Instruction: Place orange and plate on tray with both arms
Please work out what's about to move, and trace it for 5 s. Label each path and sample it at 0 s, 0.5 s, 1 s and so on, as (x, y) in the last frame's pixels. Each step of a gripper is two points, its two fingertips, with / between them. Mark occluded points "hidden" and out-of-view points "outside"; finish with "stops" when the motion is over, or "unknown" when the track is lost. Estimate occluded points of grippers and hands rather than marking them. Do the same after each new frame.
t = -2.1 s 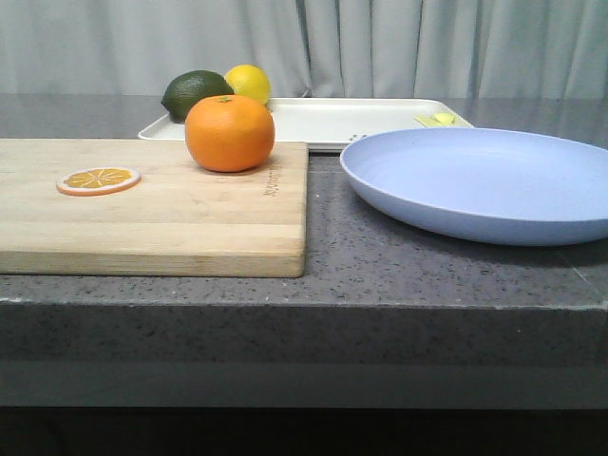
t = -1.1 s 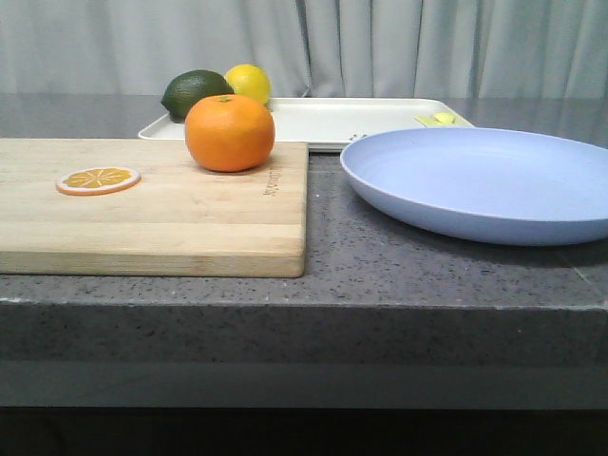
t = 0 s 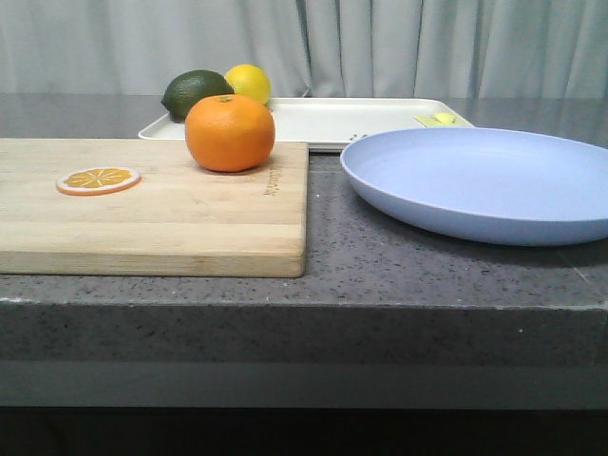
whole orange: (230, 133) (230, 133) (230, 133) (230, 133) (230, 133) (284, 129) (420, 121) (462, 144) (479, 153) stops
left black gripper: outside outside outside (157, 55)/(250, 69) (185, 115)/(276, 140) (247, 127)/(333, 156) (382, 119)/(474, 150) (406, 94)/(516, 119) (408, 55)/(534, 73) outside outside

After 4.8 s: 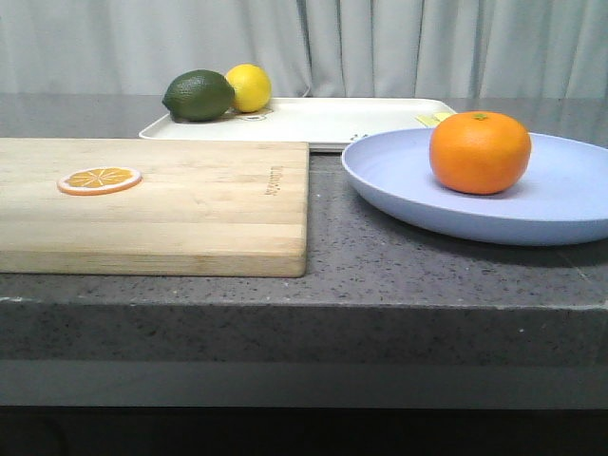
whole orange: (479, 153) (479, 153) (479, 153) (479, 153) (479, 153) (482, 149) (485, 144) (452, 102) (418, 60) (363, 76) (338, 88)
light blue plate: (493, 185) (493, 185) (493, 185) (493, 185) (493, 185) (496, 181) (500, 176) (465, 130) (430, 84) (371, 96) (344, 106)
right black gripper: outside outside outside outside outside outside outside outside (538, 90)/(557, 100) (459, 98)/(470, 108) (420, 103)/(434, 116)

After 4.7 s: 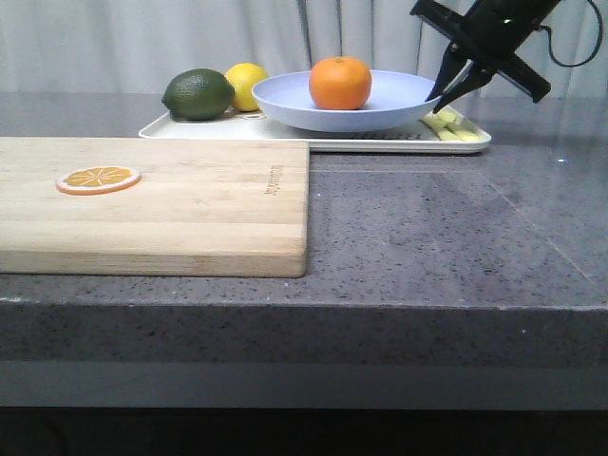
whole orange: (340, 84) (336, 91) (332, 99) stops
light blue plate: (347, 102) (342, 108) (337, 115) stops
right black gripper: (427, 101)/(434, 112) (415, 104)/(433, 119) (404, 108)/(432, 125) outside outside outside outside outside outside outside outside

